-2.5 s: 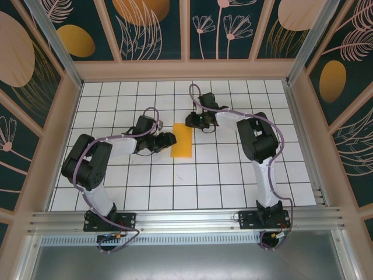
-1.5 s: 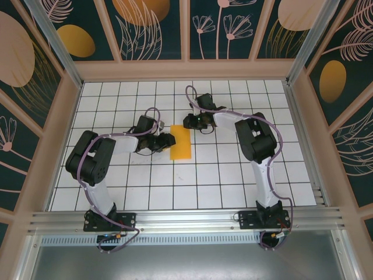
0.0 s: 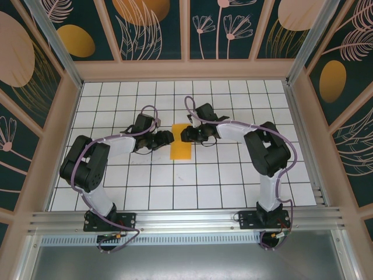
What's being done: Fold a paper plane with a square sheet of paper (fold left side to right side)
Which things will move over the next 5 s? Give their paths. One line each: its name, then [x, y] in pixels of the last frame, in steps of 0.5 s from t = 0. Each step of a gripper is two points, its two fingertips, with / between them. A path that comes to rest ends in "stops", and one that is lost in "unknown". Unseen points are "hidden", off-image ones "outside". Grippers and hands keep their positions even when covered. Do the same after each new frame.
robot's left gripper: [165, 143]/[173, 140] [165, 144]/[173, 140] [170, 147]/[176, 144] [173, 146]/[178, 144] [174, 146]/[179, 144] [174, 144]/[179, 142] [171, 145]/[177, 142] [172, 144]/[178, 141] [174, 145]/[178, 143] stops

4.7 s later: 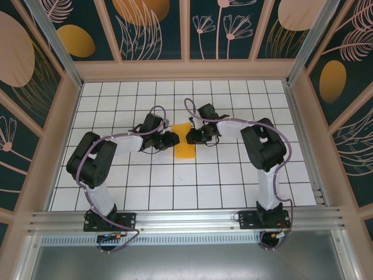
robot's left gripper: [174, 144]/[179, 142] [176, 143]/[177, 142] [176, 145]/[176, 145] [177, 143]/[177, 143] [177, 143]/[177, 143] [177, 143]/[177, 143] [170, 146]/[176, 143] [176, 131]/[180, 130] [184, 134]/[188, 132] stops
robot's right gripper: [188, 142]/[191, 142] [187, 142]/[191, 142] [193, 136]/[203, 132] [184, 166]/[194, 153] [179, 160]/[186, 149] [182, 154]/[183, 153] [183, 157]/[183, 156] [184, 155]/[184, 155] [182, 155]/[182, 155] [185, 148]/[185, 148] [189, 147]/[189, 147]

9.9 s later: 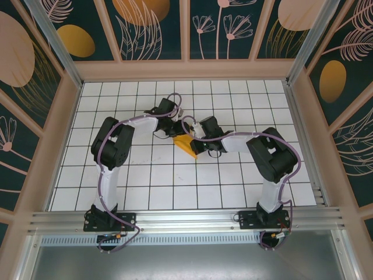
robot's left gripper: [183, 134]/[188, 132] [173, 130]/[178, 129] [183, 143]/[187, 142] [183, 146]/[186, 145] [182, 146]/[185, 145] [182, 146]/[185, 145] [182, 146]/[185, 145] [182, 146]/[185, 145] [181, 144]/[184, 144] [183, 138]/[186, 137] [189, 149]/[192, 148]
robot's right gripper: [192, 146]/[193, 146] [192, 146]/[192, 146] [192, 146]/[192, 146] [192, 146]/[192, 146] [193, 145]/[194, 144] [193, 143]/[197, 142] [188, 157]/[192, 156] [189, 158]/[192, 157] [193, 158]/[194, 158] stops

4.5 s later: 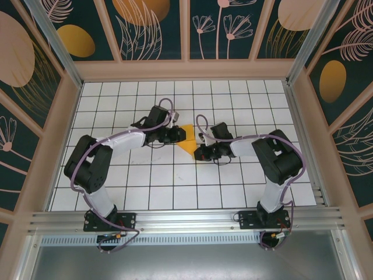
robot's left gripper: [183, 138]/[186, 137] [189, 149]/[192, 149] [189, 151]/[191, 150] [182, 145]/[184, 145] [170, 138]/[172, 137] [185, 138]/[187, 137] [186, 146]/[188, 146] stops

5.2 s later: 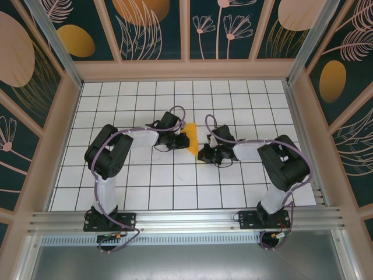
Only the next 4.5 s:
robot's left gripper: [186, 145]/[188, 145] [185, 141]/[190, 140] [171, 136]/[180, 133] [172, 139]/[181, 136] [176, 141]/[184, 137] [174, 138]/[183, 135] [173, 137]/[182, 133] [173, 137]/[183, 133] [177, 141]/[185, 138] [182, 139]/[184, 138]
robot's right gripper: [199, 159]/[199, 159] [207, 156]/[209, 157] [197, 140]/[206, 140] [196, 139]/[202, 139] [198, 139]/[202, 139] [199, 136]/[205, 136] [194, 140]/[199, 140] [196, 140]/[197, 140] [197, 140]/[198, 140] [198, 138]/[203, 138]

